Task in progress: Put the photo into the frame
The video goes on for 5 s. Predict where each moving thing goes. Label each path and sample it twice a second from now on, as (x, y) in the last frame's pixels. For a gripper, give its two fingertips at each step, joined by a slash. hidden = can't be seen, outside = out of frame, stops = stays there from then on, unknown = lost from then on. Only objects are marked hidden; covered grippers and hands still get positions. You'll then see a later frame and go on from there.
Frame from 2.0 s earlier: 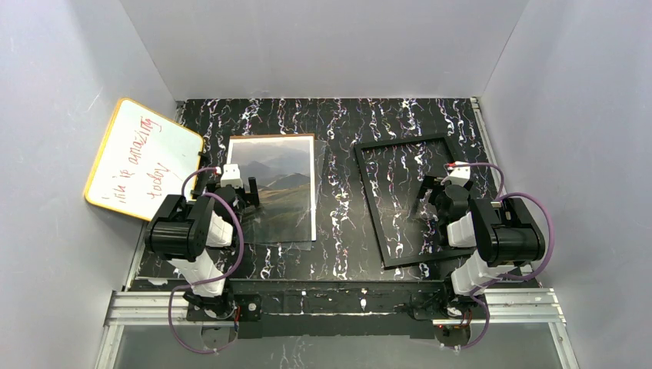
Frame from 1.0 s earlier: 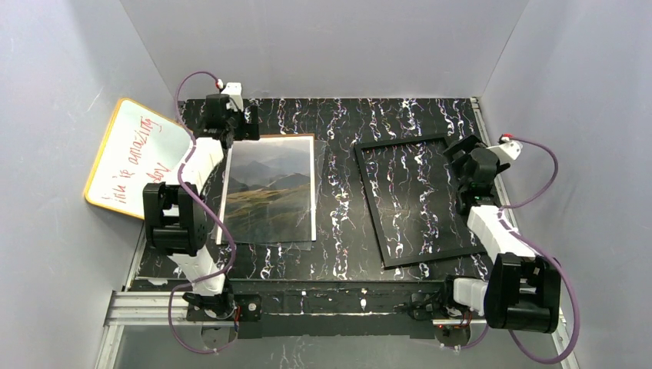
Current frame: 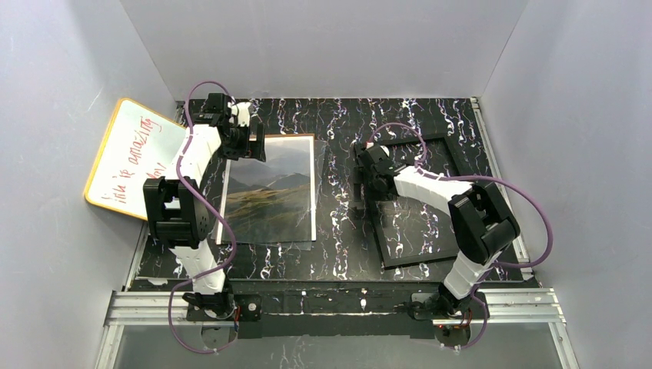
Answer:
wooden picture frame with black front: (417, 199) (417, 199) (396, 181) (350, 165) (330, 162) (335, 162) (344, 162) (354, 162) (365, 163) (377, 167) (378, 172)
robot's left gripper: (243, 160)/(267, 160) (252, 156)/(276, 158) (257, 161)/(281, 163) (259, 156)/(282, 156) (265, 137)/(289, 136) (299, 121)/(324, 123) (311, 120)/(337, 123) (322, 119)/(347, 125) (322, 122)/(348, 130) (298, 155)/(321, 167) (293, 169)/(314, 183)
robot's right gripper: (358, 199)/(382, 199) (366, 204)/(375, 204) (345, 176)/(351, 176) (311, 141)/(317, 145) (306, 126)/(310, 131) (326, 123)/(331, 136) (342, 119)/(357, 130) (348, 129)/(366, 137) (363, 131)/(376, 134) (394, 140)/(403, 142) (410, 154)/(419, 155)

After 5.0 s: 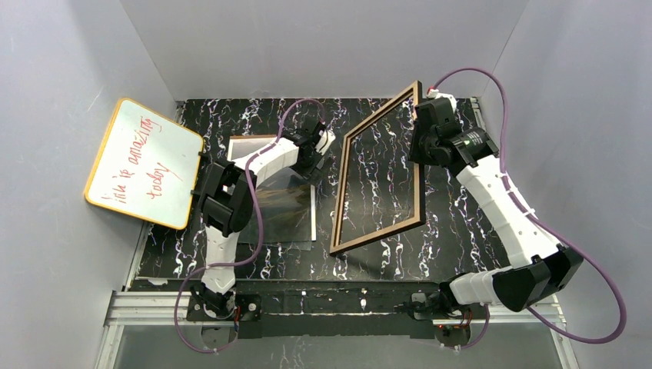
wooden picture frame with black front: (378, 172) (372, 180) (374, 187) (373, 191) (373, 192) (377, 192) stops
robot's left gripper: (294, 168)/(315, 183) (302, 164)/(322, 179) (301, 167)/(321, 182) (300, 167)/(320, 183) (300, 166)/(320, 182) (301, 166)/(320, 183) (304, 171)/(323, 186) (232, 133)/(258, 141) (231, 163)/(250, 172) (232, 169)/(250, 177) (234, 168)/(251, 177)
robot's right gripper: (411, 155)/(420, 157) (414, 176)/(424, 176) (424, 192)/(432, 192) (425, 200)/(433, 200) (425, 207)/(434, 206) (424, 202)/(443, 199) (390, 178)/(417, 179) (313, 145)/(337, 151) (296, 162)/(319, 168) (299, 163)/(321, 169) (299, 157)/(317, 166)

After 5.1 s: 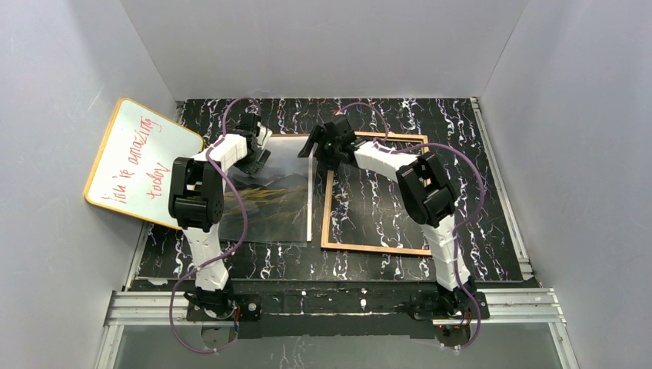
clear plastic sheet: (268, 190) (268, 186) (272, 184) (293, 175) (318, 185) (342, 195) (348, 198) (348, 198) (349, 198) (351, 195) (356, 191)
robot's left gripper: (234, 168)/(251, 177) (234, 167)/(250, 176) (234, 168)/(251, 177) (237, 141)/(261, 153) (267, 163)/(286, 180) (277, 169)/(295, 187) (274, 166)/(292, 185) (278, 170)/(297, 187) (282, 172)/(301, 189) stops
robot's right gripper: (299, 154)/(317, 165) (288, 140)/(303, 151) (296, 154)/(298, 155) (345, 141)/(345, 141) (397, 168)/(400, 170) (395, 181)/(419, 193) (386, 205)/(407, 221) (379, 206)/(395, 223) (375, 201)/(385, 219) (374, 187)/(380, 204) (374, 186)/(374, 187)

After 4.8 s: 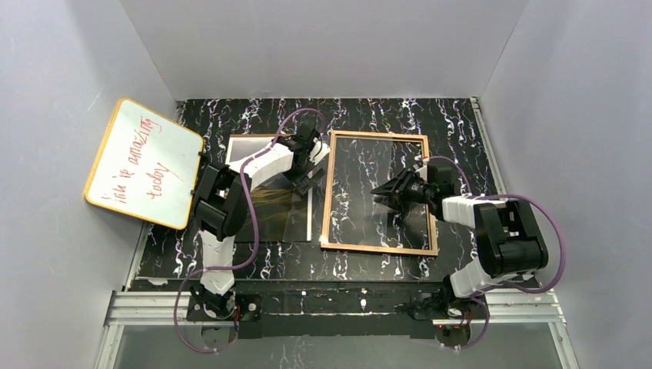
clear plastic sheet: (352, 194) (361, 187) (370, 186) (376, 185) (377, 185) (376, 186) (372, 182) (371, 179) (371, 182) (372, 186) (373, 190)
robot's left gripper: (284, 173)/(303, 191) (286, 158)/(306, 176) (287, 159)/(306, 177) (288, 161)/(307, 179) (289, 162)/(308, 179) (294, 166)/(313, 183) (296, 167)/(315, 184) (288, 151)/(309, 165) (272, 149)/(295, 157) (273, 159)/(295, 168) (280, 162)/(302, 172)
robot's right gripper: (372, 191)/(375, 198) (385, 181)/(386, 181) (402, 187)/(405, 188) (412, 185)/(414, 186) (412, 186)/(414, 187) (410, 189)/(411, 189) (401, 181)/(402, 182) (395, 173)/(396, 174) (394, 164)/(394, 165) (396, 187)/(397, 187) (406, 193)/(406, 194)

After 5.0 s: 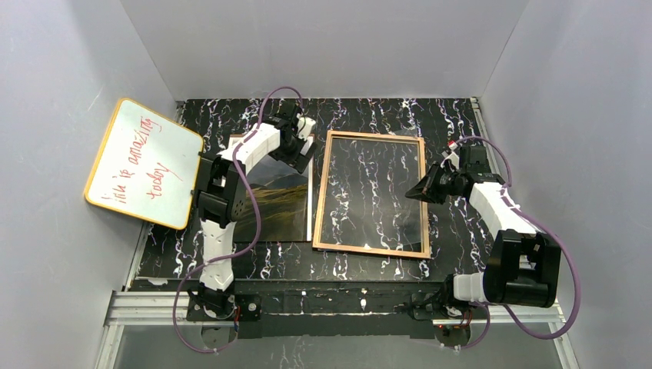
robot's left gripper: (281, 161)/(303, 172) (282, 161)/(303, 173) (291, 168)/(312, 182) (292, 170)/(312, 183) (292, 170)/(312, 183) (291, 168)/(312, 182) (283, 151)/(305, 161) (293, 168)/(314, 180) stops
robot's right gripper: (406, 194)/(407, 194) (408, 192)/(408, 192) (405, 190)/(405, 190) (401, 187)/(401, 187) (399, 184)/(399, 184) (399, 183)/(399, 183) (399, 181)/(399, 181) (401, 190)/(402, 191) (404, 196)/(404, 197) stops

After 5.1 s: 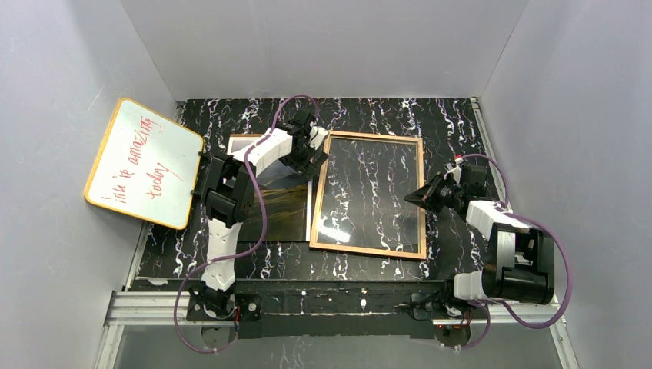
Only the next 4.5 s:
clear plastic sheet: (371, 193) (370, 190) (369, 187) (368, 185) (368, 184) (367, 185) (367, 186) (367, 186) (366, 182) (364, 178)
robot's right gripper: (406, 197)/(406, 197) (404, 190)/(404, 190) (403, 189)/(403, 189) (402, 185)/(402, 185) (401, 185)/(401, 185) (401, 185)/(401, 185) (401, 187)/(401, 187) (402, 190)/(402, 190) (399, 182)/(399, 182) (396, 178)/(396, 178)

